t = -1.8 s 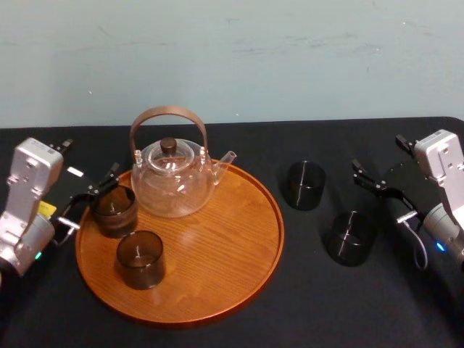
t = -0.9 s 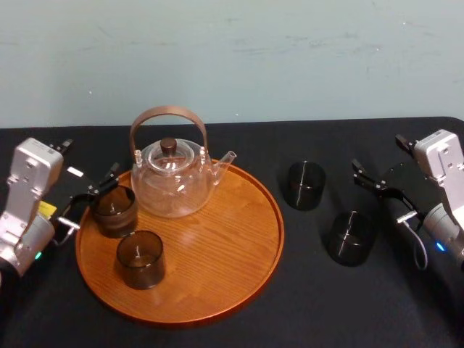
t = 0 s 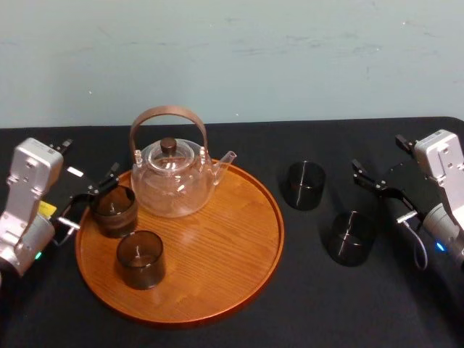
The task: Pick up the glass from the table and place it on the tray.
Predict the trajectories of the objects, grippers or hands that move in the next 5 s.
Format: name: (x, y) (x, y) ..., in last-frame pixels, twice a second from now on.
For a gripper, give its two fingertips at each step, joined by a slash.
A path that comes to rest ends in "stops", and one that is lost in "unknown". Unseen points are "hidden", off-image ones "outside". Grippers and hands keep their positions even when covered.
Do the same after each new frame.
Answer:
dark tinted glass: (352, 239) (352, 239) (352, 239) (352, 239) (352, 239) (352, 239) (352, 239) (352, 239) (352, 239) (346, 233) (329, 235)
robot's right gripper: (357, 159)/(398, 138) (347, 169)/(388, 145) (343, 201)/(385, 173) (336, 235)/(375, 204) (343, 240)/(382, 212) (352, 245)/(391, 221) (346, 250)/(384, 227) (341, 250)/(377, 227) (332, 245)/(368, 223) (323, 238)/(358, 217) (324, 237)/(357, 217)

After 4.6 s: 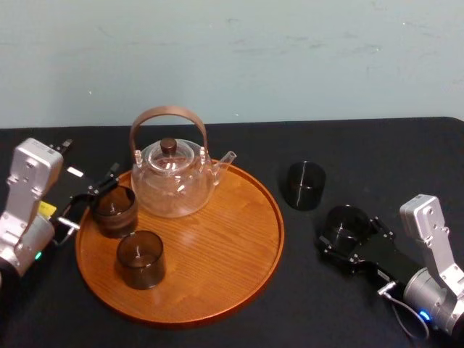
dark tinted glass: (344, 232) (326, 235) (307, 239) (288, 242) (244, 250) (211, 257) (200, 261) stops
robot's right gripper: (323, 237)/(357, 217) (324, 236)/(356, 217) (317, 235)/(348, 215) (263, 254)/(290, 224) (215, 267)/(240, 232) (190, 269)/(214, 235) (181, 275)/(205, 240) (182, 276)/(205, 242) (181, 278)/(207, 240) (190, 257)/(218, 216) (223, 238)/(255, 200)

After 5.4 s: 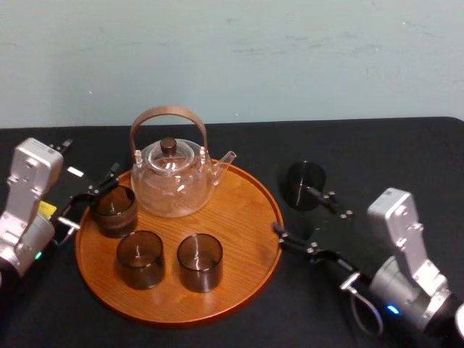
robot's right gripper: (276, 220)/(311, 191) (313, 208)/(351, 186) (304, 202)/(339, 183) (298, 196)/(332, 179) (299, 194)/(332, 177) (291, 186)/(324, 170) (283, 180)/(315, 165) stops

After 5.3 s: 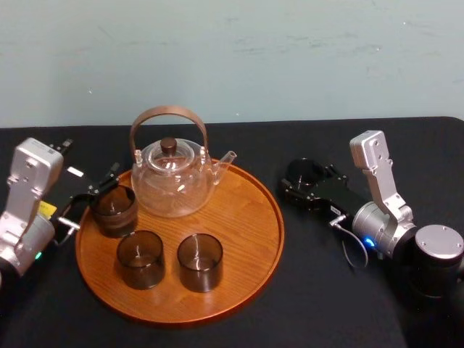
dark tinted glass: (302, 183) (295, 180) (282, 175) (254, 183) (239, 190) (237, 193) (235, 196) stops
robot's right gripper: (285, 180)/(314, 165) (280, 177)/(308, 162) (260, 176)/(288, 157) (233, 184)/(260, 164) (221, 191)/(246, 170) (215, 199)/(239, 178) (215, 200)/(239, 178) (215, 202)/(242, 178) (218, 195)/(246, 171) (230, 179)/(258, 155) (277, 160)/(309, 141)

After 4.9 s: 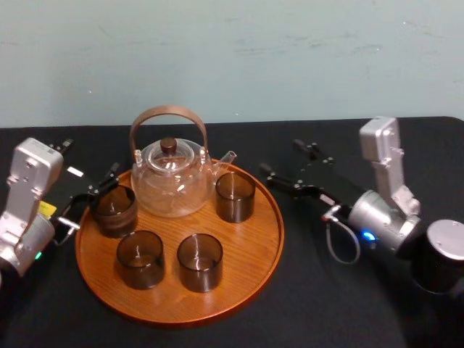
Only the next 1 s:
robot's right gripper: (263, 163)/(294, 143) (325, 155)/(360, 141) (334, 156)/(370, 144)

